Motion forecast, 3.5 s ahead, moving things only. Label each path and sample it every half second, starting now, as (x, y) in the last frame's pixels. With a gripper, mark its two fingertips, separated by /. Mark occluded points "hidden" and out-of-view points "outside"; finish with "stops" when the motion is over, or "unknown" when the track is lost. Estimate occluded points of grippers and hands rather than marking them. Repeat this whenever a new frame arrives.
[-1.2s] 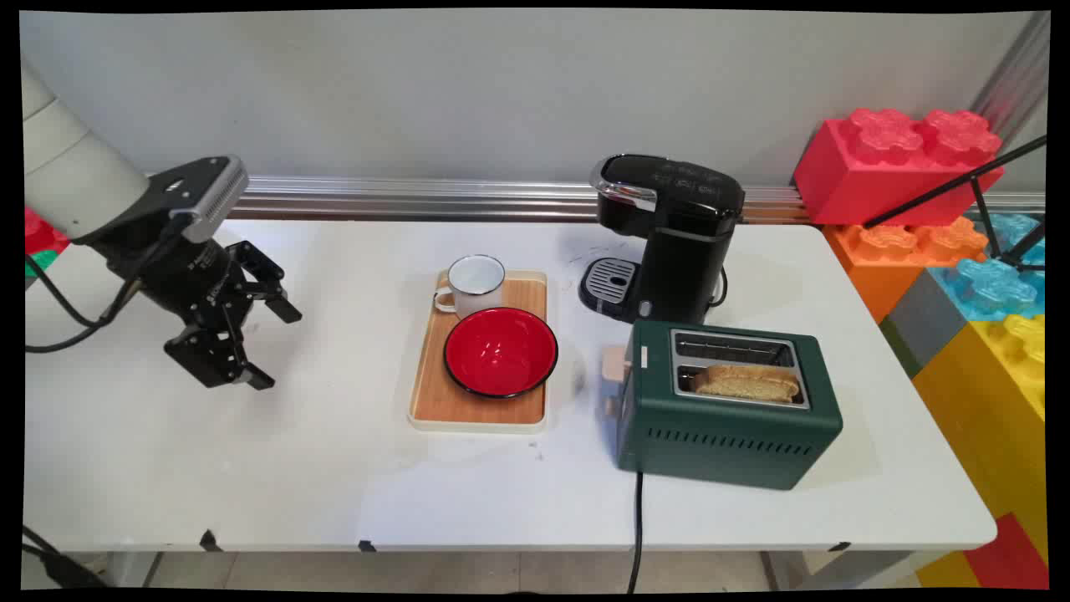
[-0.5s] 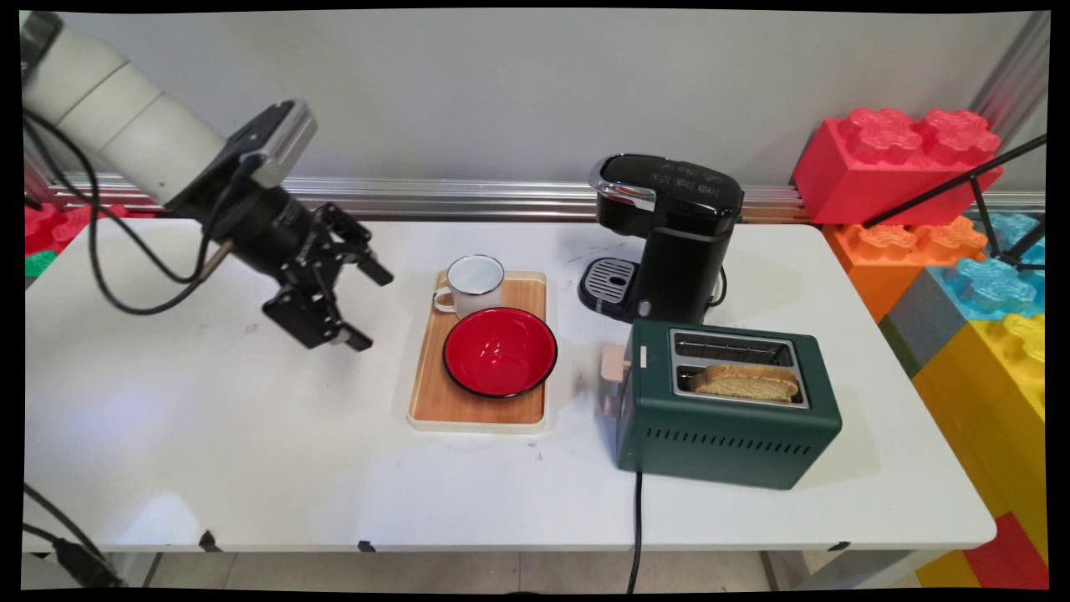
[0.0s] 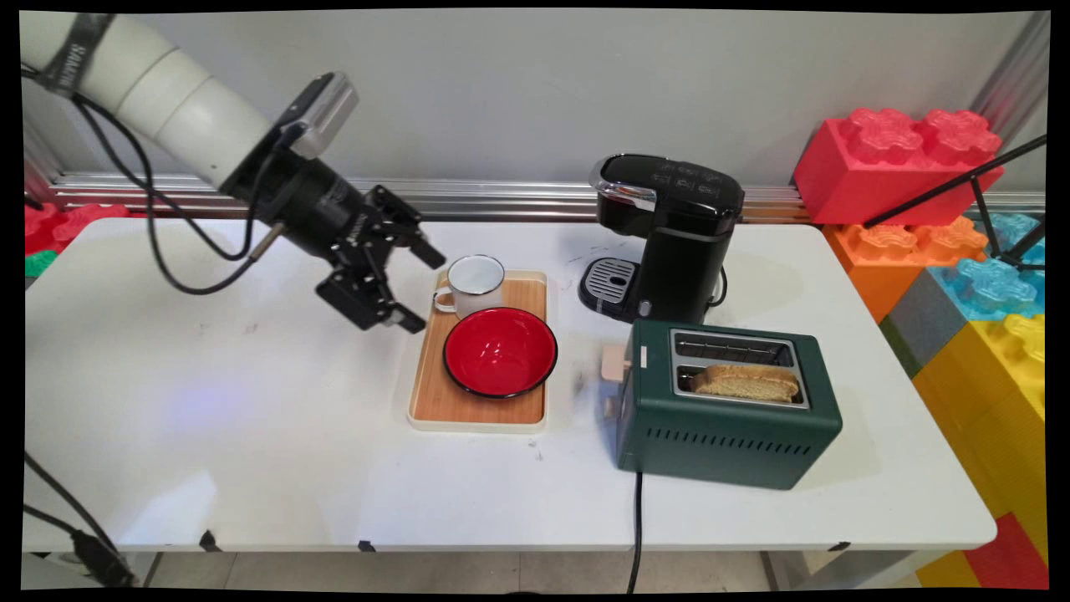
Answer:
robot gripper: (441, 263)/(421, 326) (484, 274)/(468, 323) (519, 292)/(510, 320) (554, 310)/(550, 319) (585, 326)/(580, 334) (613, 339)/(608, 347) (620, 347)/(615, 356) (622, 354)/(617, 362)

